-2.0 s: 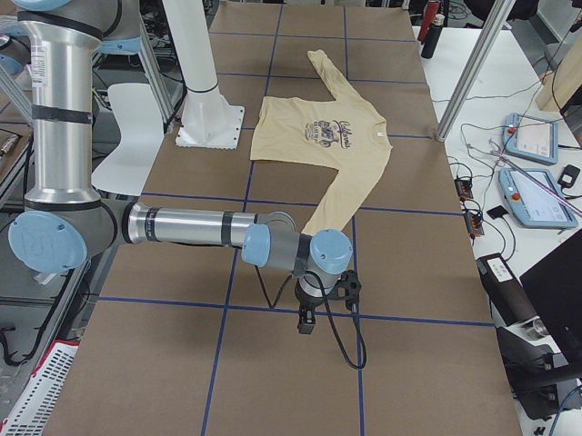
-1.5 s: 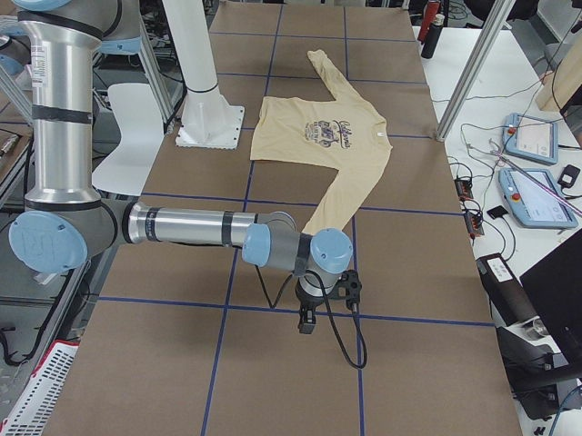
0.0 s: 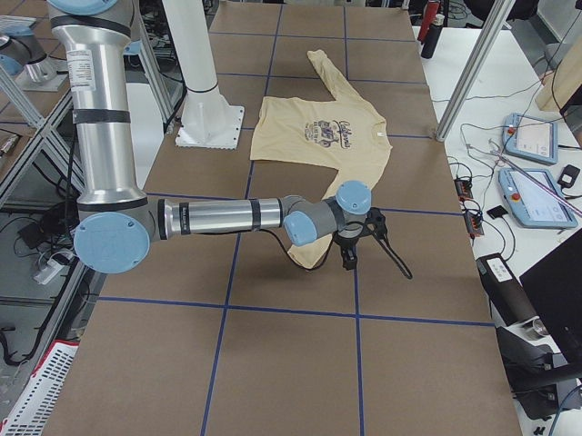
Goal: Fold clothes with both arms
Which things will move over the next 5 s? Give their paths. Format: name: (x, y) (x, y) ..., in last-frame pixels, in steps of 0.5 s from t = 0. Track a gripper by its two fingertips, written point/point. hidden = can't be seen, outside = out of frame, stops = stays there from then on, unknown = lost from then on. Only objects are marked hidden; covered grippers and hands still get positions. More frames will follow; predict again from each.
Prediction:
yellow long-sleeved shirt: (329, 144) (329, 144) (329, 144) (329, 144) (329, 144) (329, 144) (330, 142) (331, 140) (331, 135) (330, 131) (329, 129)
robot's right gripper: (334, 234)/(342, 259) (310, 240)/(316, 265) (306, 244)/(311, 268) (304, 250)/(308, 272) (303, 252)/(306, 273) (308, 256)/(309, 261) (314, 241)/(314, 241) (339, 187)/(339, 187) (360, 138)/(360, 138) (373, 85)/(373, 86) (367, 78)/(367, 78)

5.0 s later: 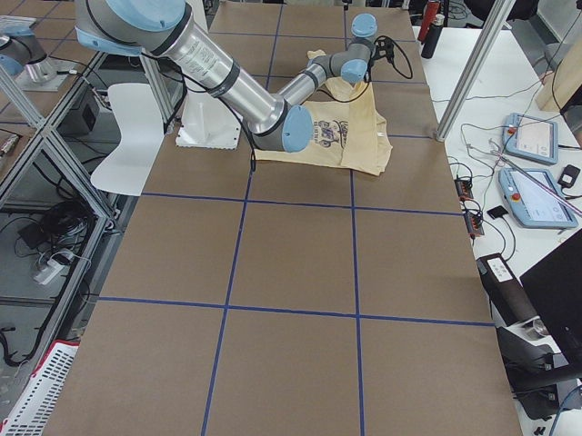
robot's left gripper: (350, 5)/(346, 11) (350, 5)/(346, 11) (351, 5)/(347, 11) (351, 5)/(347, 11) (351, 4)/(348, 11) (349, 10)/(347, 17) (334, 30)/(335, 36) (324, 44)/(327, 51) (321, 47)/(323, 55) (321, 51)/(322, 57) (321, 54)/(321, 55)
robot's right gripper: (367, 79)/(367, 79) (361, 87)/(361, 87) (359, 91)/(359, 91) (358, 82)/(359, 91) (358, 77)/(357, 93) (351, 91)/(350, 106) (339, 114)/(340, 130) (325, 133)/(329, 149) (317, 138)/(319, 155) stops

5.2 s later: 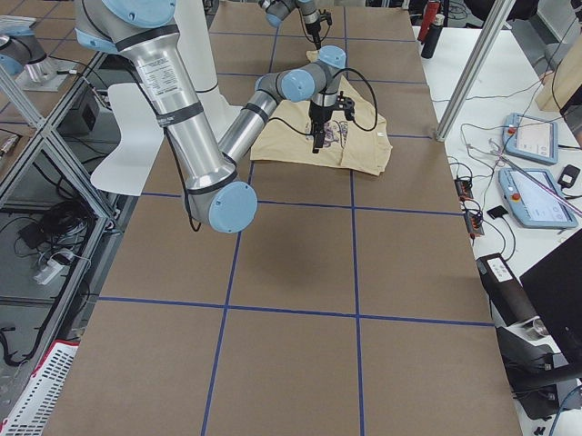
robot's left gripper: (321, 54)/(321, 54) (319, 47)/(320, 54) (318, 47)/(319, 54) (318, 49)/(319, 54) (318, 50)/(319, 54) (318, 50)/(319, 54) (318, 52)/(318, 53) (319, 52)/(319, 52) (321, 49)/(321, 49) (341, 50)/(341, 50) (355, 56)/(355, 56)
robot's right gripper: (313, 136)/(315, 153) (312, 136)/(314, 153) (310, 135)/(313, 152) (310, 135)/(313, 151) (310, 135)/(313, 151) (310, 135)/(313, 151) (310, 135)/(313, 151) (310, 136)/(312, 152) (309, 137)/(311, 153) (306, 144)/(307, 160) (303, 149)/(305, 165)

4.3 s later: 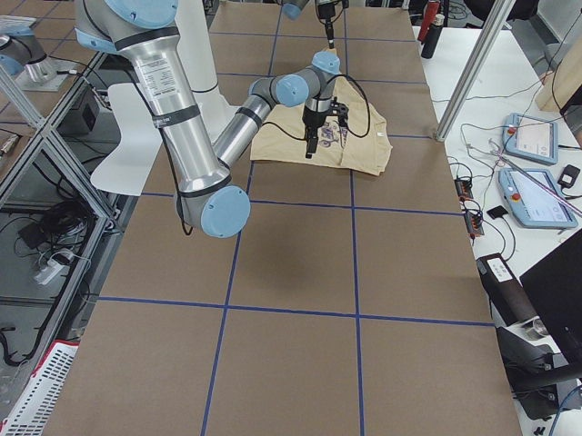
robot's left gripper: (334, 50)/(334, 50) (353, 52)/(353, 52) (360, 74)/(360, 74) (355, 104)/(355, 104) (349, 131)/(349, 131) (344, 139)/(344, 139) (341, 136)/(346, 135) (340, 114)/(345, 114) (333, 89)/(337, 90) (321, 72)/(324, 75) (320, 70)/(322, 73)
robot's right gripper: (307, 141)/(308, 158) (304, 147)/(305, 164) (303, 150)/(304, 166) (303, 151)/(304, 167) (305, 151)/(306, 168) (307, 151)/(309, 168) (309, 147)/(311, 164) (304, 133)/(306, 151) (288, 129)/(289, 146) (274, 135)/(274, 151) (263, 139)/(262, 155)

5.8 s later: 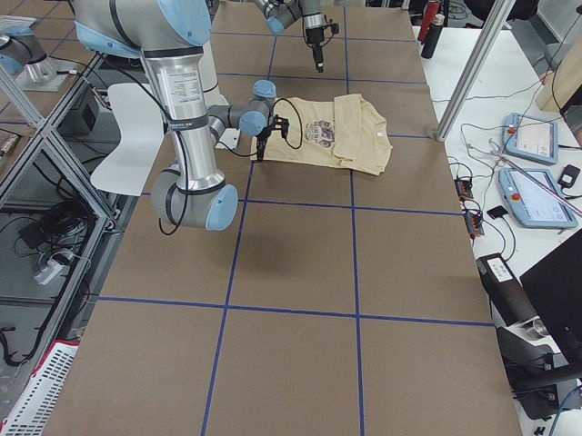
robot's left gripper: (319, 71)/(321, 73) (319, 71)/(321, 74) (319, 71)/(321, 74) (319, 71)/(321, 74) (318, 71)/(321, 74) (316, 71)/(318, 74) (298, 74)/(300, 79) (278, 84)/(280, 92) (269, 91)/(270, 100) (269, 94)/(271, 101) (268, 96)/(269, 102)
robot's right gripper: (261, 149)/(260, 161) (260, 152)/(260, 162) (260, 153)/(259, 162) (259, 154)/(259, 160) (259, 155)/(259, 156) (259, 152)/(259, 153) (260, 145)/(260, 145) (262, 143)/(262, 143) stops

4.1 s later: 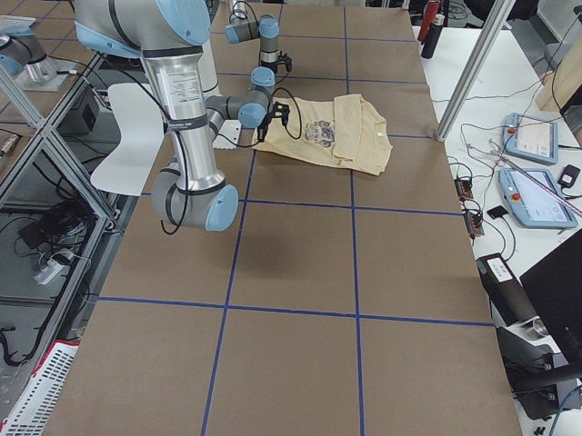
yellow long-sleeved shirt: (326, 132) (326, 132) (326, 132) (326, 132) (326, 131) (320, 130) (313, 128) (322, 127) (329, 126) (333, 127) (338, 127)
robot's left gripper: (269, 92)/(270, 100) (269, 94)/(270, 101) (268, 96)/(268, 102) (268, 99)/(268, 100) (267, 94)/(267, 94) (257, 89)/(257, 89) (240, 89)/(240, 89) (265, 79)/(265, 79) (311, 64)/(311, 64) (340, 70)/(340, 70) (354, 85)/(354, 85)
robot's right gripper: (262, 142)/(262, 142) (262, 141)/(262, 141) (262, 141)/(262, 141) (263, 141)/(263, 141) (262, 140)/(262, 140) (255, 147)/(255, 147) (245, 149)/(245, 150) (273, 141)/(273, 141) (321, 133)/(321, 133) (361, 130)/(360, 130) (373, 140)/(373, 140)

